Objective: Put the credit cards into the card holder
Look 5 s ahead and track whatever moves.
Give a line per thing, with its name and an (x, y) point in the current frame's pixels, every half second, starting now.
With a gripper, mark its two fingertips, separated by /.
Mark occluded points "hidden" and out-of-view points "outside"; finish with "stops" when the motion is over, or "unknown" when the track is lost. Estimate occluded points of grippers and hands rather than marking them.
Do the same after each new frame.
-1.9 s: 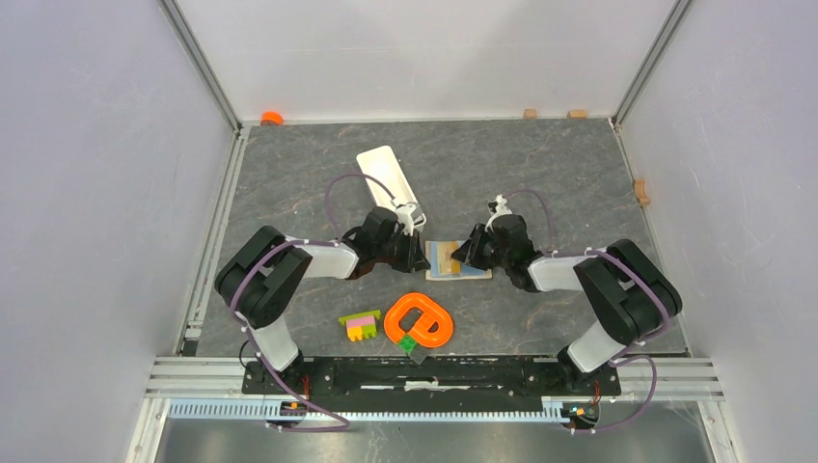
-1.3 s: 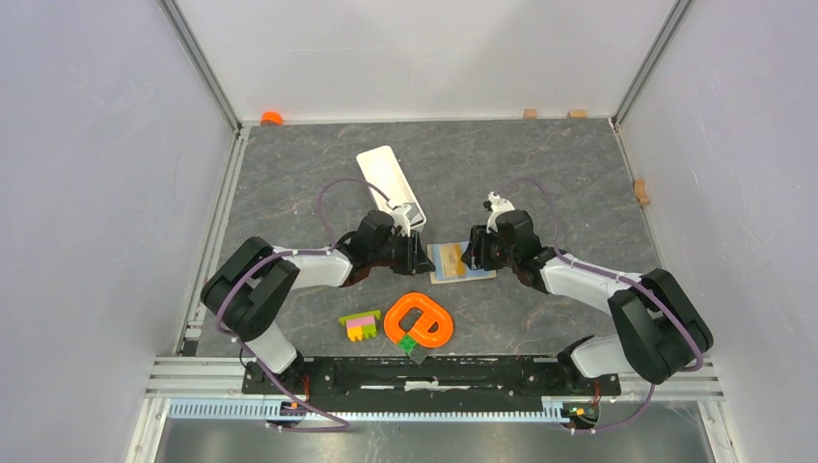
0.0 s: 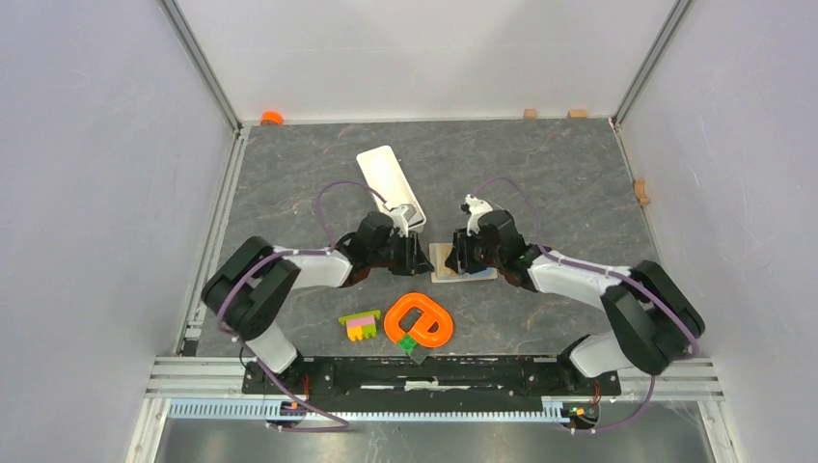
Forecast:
robot's left gripper: (426, 267)/(433, 268) (393, 215)/(420, 220) (387, 207)/(413, 215) (401, 212)/(422, 227) (401, 217)/(418, 233) (405, 223)/(419, 239) (407, 227)/(419, 241) (409, 227)/(417, 237) (412, 229)/(414, 232) stops
robot's right gripper: (447, 262)/(457, 259) (469, 235)/(489, 228) (481, 240)/(506, 230) (483, 239)/(509, 231) stops

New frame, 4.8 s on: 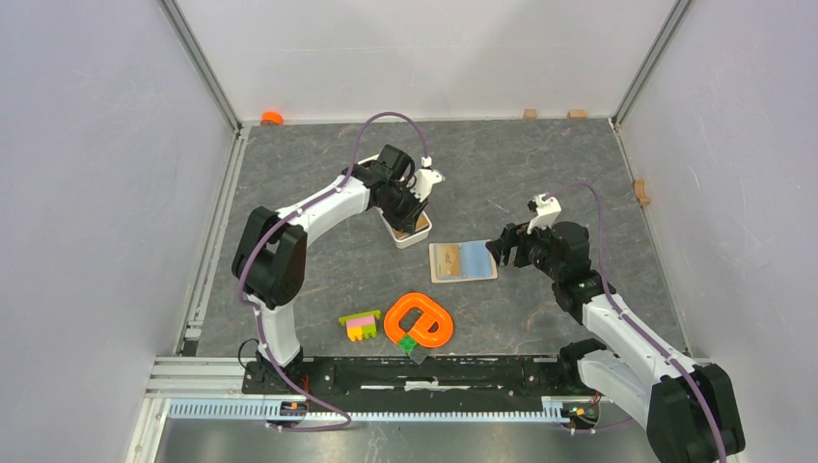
robot's left gripper: (412, 229)/(414, 232) (410, 228)/(412, 230) (412, 227)/(412, 227) (408, 225)/(408, 225) (404, 225)/(406, 226) (404, 219)/(420, 232) (409, 223)/(426, 239) (409, 233)/(425, 249) stops

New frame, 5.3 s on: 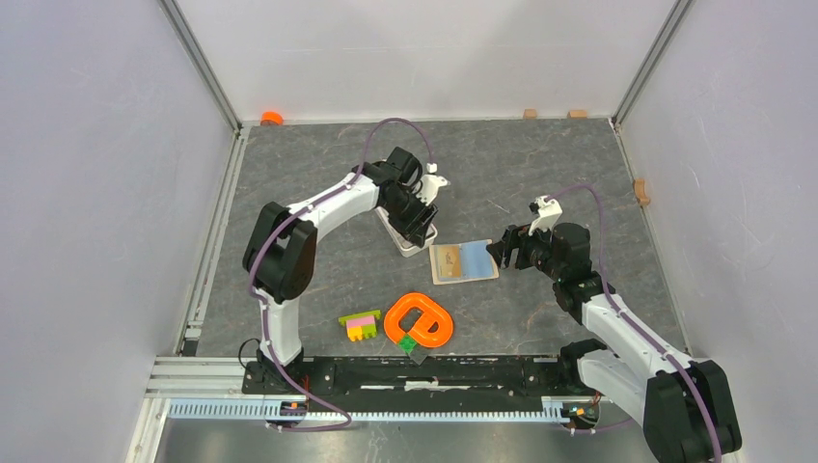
gold card with black stripe: hidden hidden (411, 225) (417, 220) (443, 225) (459, 246) (458, 247) (461, 260) (461, 282) (458, 295) (459, 294)
robot's left gripper: (415, 237)/(423, 245) (415, 236)/(419, 239) (414, 236)/(414, 236) (404, 206)/(404, 206) (441, 227)/(441, 227) (464, 252)/(464, 252) (455, 244)/(467, 268) (435, 244)/(453, 262) (453, 284)/(462, 296) (457, 297)/(457, 297) (459, 296)/(459, 296)
robot's right gripper: (488, 246)/(511, 239) (488, 246)/(511, 239) (488, 246)/(511, 239) (486, 243)/(512, 234) (472, 245)/(486, 227) (471, 238)/(473, 229) (470, 236)/(470, 236) (473, 247)/(473, 247) (462, 273)/(462, 273) (458, 280)/(461, 272) (491, 244)/(512, 239)

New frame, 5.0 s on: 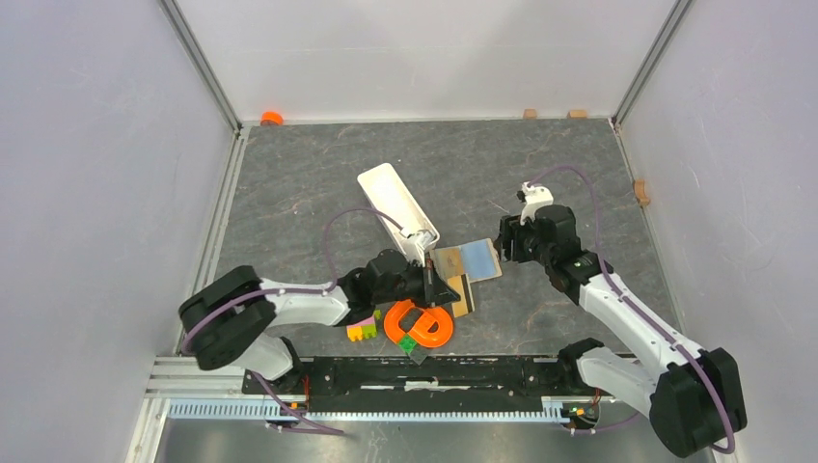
gold card with black stripe: (459, 294) (460, 274) (453, 270) (454, 268) (455, 266) (464, 256) stops
robot's left gripper: (460, 296)/(460, 296) (462, 274)/(462, 274) (456, 272)/(456, 272) (453, 270)/(453, 270) (457, 267)/(457, 267) (465, 257)/(465, 257) stops
robot's right gripper: (495, 243)/(517, 238) (505, 244)/(523, 241) (498, 250)/(513, 246) (507, 250)/(522, 248) (512, 241)/(528, 239) (498, 247)/(517, 245) (492, 258)/(510, 255) (499, 256)/(509, 254) stops

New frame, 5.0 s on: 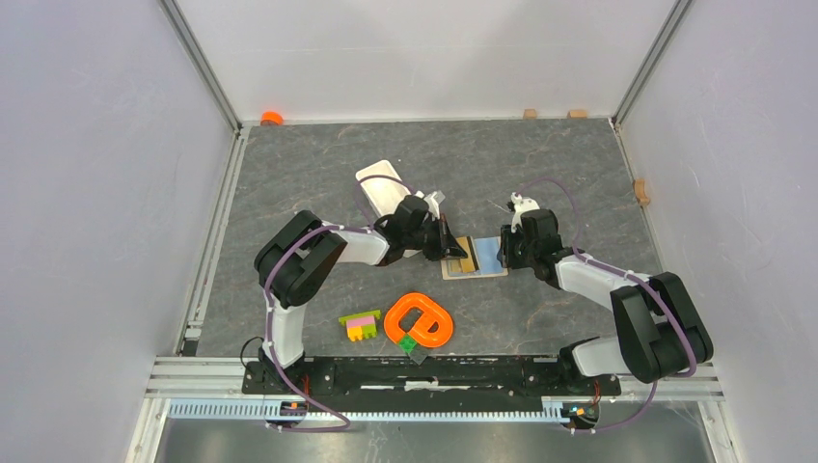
gold card with black stripe: (465, 255) (465, 255) (466, 256) (467, 256) (467, 256) (471, 257) (473, 259) (469, 264) (463, 265) (458, 265) (453, 266)
robot's left gripper: (465, 255)/(465, 255) (464, 255)/(464, 255) (463, 257)/(463, 257) (464, 257)/(464, 257) (466, 258)/(466, 258) (471, 258)/(471, 258) (473, 260)/(473, 260) (468, 266)/(468, 266) (461, 266)/(461, 266) (457, 266)/(457, 266) (450, 266)/(450, 266)

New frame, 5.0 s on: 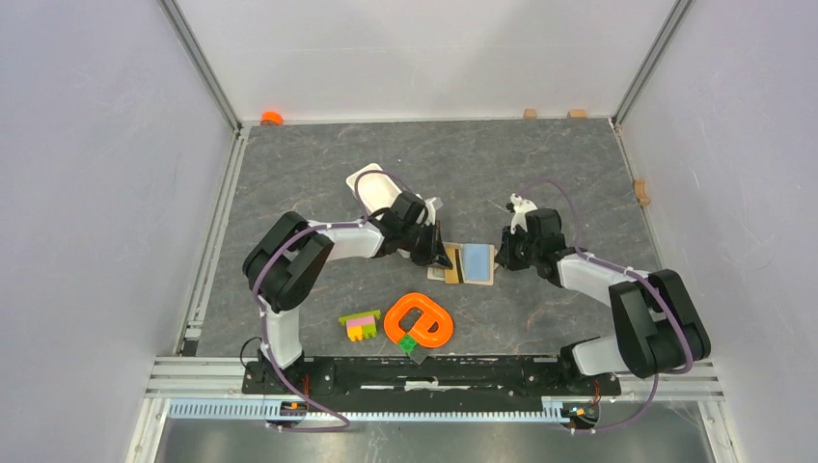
open card holder with blue sleeves: (461, 263) (462, 274) (463, 279) (464, 281) (464, 281) (468, 281) (479, 279) stops
gold card with black stripe: (452, 266) (450, 279) (452, 286) (454, 287) (455, 284) (458, 284) (464, 287) (466, 284) (458, 273) (454, 270) (463, 274)
gold printed card: (446, 260) (448, 268) (449, 273) (450, 275) (450, 275) (454, 274) (465, 272) stops
robot's left gripper: (450, 266)/(450, 266) (449, 281)/(449, 281) (452, 289)/(452, 289) (453, 286)/(453, 286) (456, 283)/(456, 283) (456, 282)/(456, 282) (463, 288)/(463, 288) (465, 283)/(465, 283) (455, 273)/(455, 273) (453, 271)/(453, 271) (462, 274)/(462, 274)
robot's right gripper: (497, 258)/(498, 258) (497, 281)/(497, 281) (499, 286)/(499, 286) (500, 286)/(500, 286) (501, 286)/(501, 286) (502, 286)/(502, 286) (516, 283)/(516, 283) stops

